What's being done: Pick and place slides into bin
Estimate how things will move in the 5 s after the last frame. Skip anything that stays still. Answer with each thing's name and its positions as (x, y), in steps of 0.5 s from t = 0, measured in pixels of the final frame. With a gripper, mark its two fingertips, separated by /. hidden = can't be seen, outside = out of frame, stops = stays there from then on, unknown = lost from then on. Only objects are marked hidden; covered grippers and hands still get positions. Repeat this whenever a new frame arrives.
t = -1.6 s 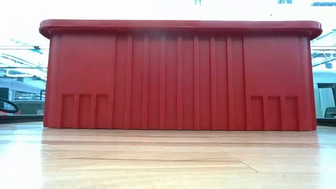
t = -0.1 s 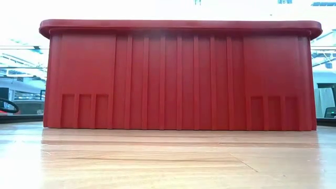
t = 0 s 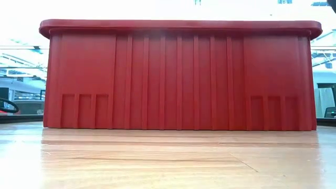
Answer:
right gripper: outside outside outside outside outside outside outside (172, 27)/(179, 29) (171, 47)/(179, 48) (179, 67)/(186, 67) (187, 76)/(195, 76)

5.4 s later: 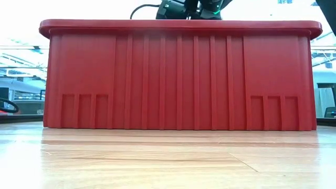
right gripper: (192, 84)/(200, 84) (192, 89)/(198, 89) (192, 89)/(198, 89) (192, 87)/(198, 87) (192, 81)/(198, 81) (189, 71)/(196, 71) (188, 69)/(195, 69) (184, 64)/(192, 64) (176, 47)/(184, 48) outside outside

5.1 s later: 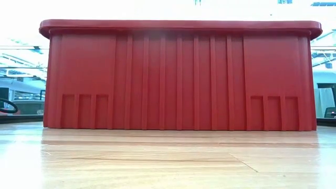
left gripper: outside outside outside outside outside outside outside outside (73, 5)/(67, 0) (73, 7)/(66, 1) (72, 12)/(66, 6)
right gripper: outside outside outside outside outside outside outside outside (275, 2)/(284, 0) (269, 6)/(280, 0) (262, 12)/(273, 3)

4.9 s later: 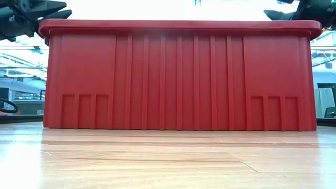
right gripper: (264, 11)/(276, 0) (255, 17)/(260, 15) (257, 10)/(262, 11) (262, 2)/(266, 0) stops

